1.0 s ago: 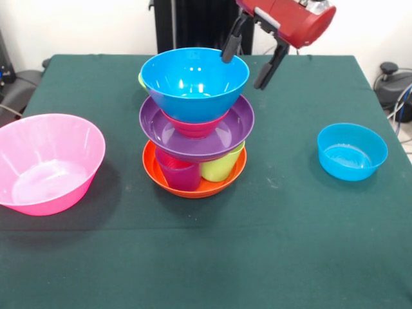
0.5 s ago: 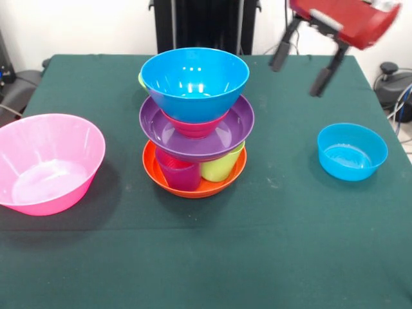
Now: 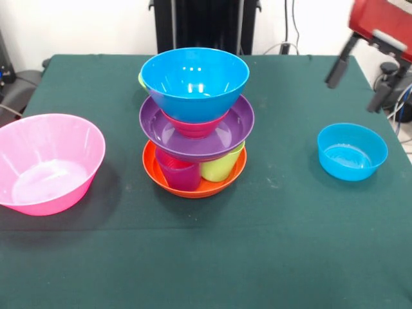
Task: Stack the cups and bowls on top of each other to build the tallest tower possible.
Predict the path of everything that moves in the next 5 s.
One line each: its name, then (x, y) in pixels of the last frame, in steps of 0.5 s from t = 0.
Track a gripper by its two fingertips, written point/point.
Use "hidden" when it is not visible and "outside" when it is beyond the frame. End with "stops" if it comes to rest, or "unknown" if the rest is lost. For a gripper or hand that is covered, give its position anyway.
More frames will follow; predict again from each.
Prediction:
small translucent blue bowl: (352, 152) (352, 152) (352, 152) (352, 152) (352, 152) (352, 152) (352, 152) (352, 152) (352, 152) (356, 147) (368, 141)
gripper: (369, 108)/(337, 89) (383, 148)/(355, 129) (356, 168)/(335, 149) (352, 182)/(332, 163) (380, 187)/(360, 169) (399, 181)/(380, 163) (385, 183)/(369, 164) (369, 189)/(354, 170) (372, 186)/(357, 167) (374, 174)/(374, 174) (385, 168)/(385, 168)

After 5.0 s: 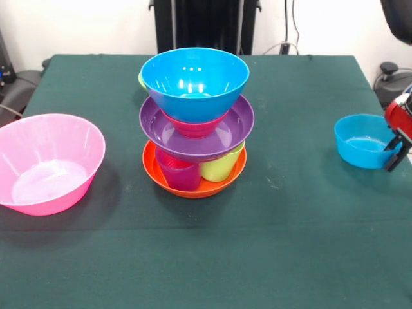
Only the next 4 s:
small translucent blue bowl: (368, 141) (370, 117) (353, 64) (327, 10) hidden hidden (187, 0) (186, 10) (185, 19)
gripper: (385, 168)/(385, 168) (391, 151)/(391, 151) (369, 94)/(369, 94) (338, 32)/(338, 32) outside outside (208, 6)/(208, 6) (207, 40)/(207, 40) (200, 53)/(200, 53)

